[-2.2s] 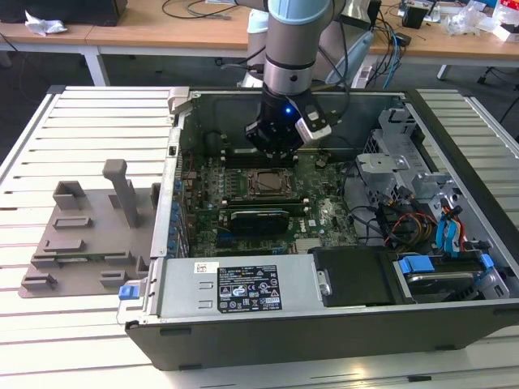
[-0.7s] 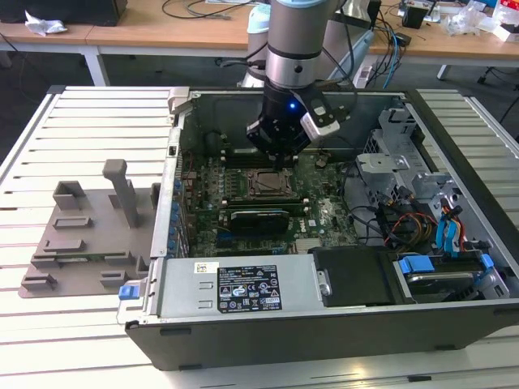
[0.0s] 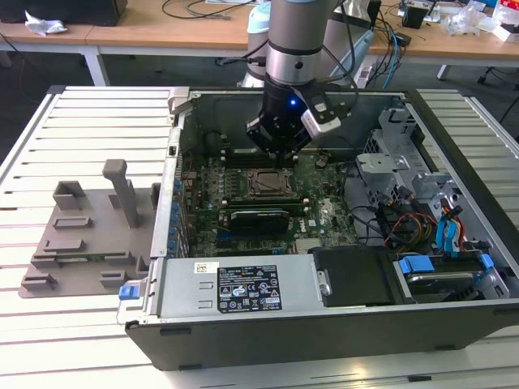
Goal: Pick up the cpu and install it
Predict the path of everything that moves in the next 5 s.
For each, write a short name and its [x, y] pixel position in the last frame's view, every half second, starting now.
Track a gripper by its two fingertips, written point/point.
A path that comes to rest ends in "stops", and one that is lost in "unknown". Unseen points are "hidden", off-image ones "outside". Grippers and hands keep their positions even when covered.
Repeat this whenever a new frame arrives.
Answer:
gripper: [278, 167]/[278, 167] [278, 165]/[278, 165] [279, 162]/[278, 162] [279, 161]/[279, 161] [279, 162]/[279, 162] [280, 165]/[279, 165] [281, 173]/[281, 173] [281, 175]/[281, 175] [280, 167]/[280, 167] [279, 175]/[279, 175] [268, 182]/[268, 182]

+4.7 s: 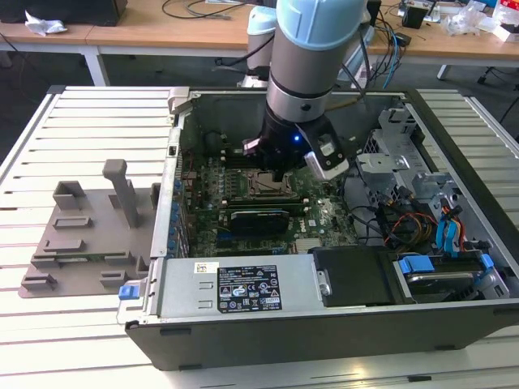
gripper: [277, 179]/[277, 179] [264, 183]/[263, 183] [255, 190]/[254, 190] [247, 196]/[247, 196] [245, 197]/[244, 197] [244, 196]/[243, 196] [245, 195]/[245, 195] [251, 190]/[251, 190] [260, 187]/[260, 187] [264, 187]/[264, 187] [268, 185]/[268, 185]

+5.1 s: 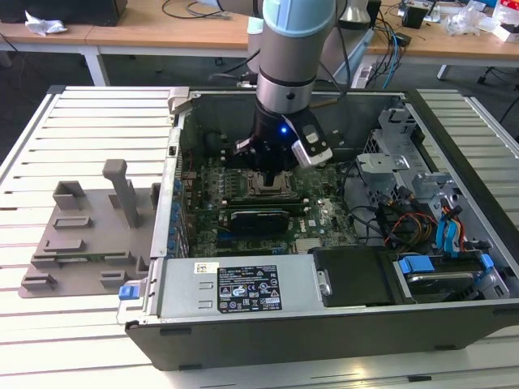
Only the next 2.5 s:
gripper: [269, 183]/[269, 183] [272, 174]/[272, 174] [273, 168]/[273, 168] [274, 165]/[273, 165] [274, 161]/[274, 161] [274, 159]/[274, 159]

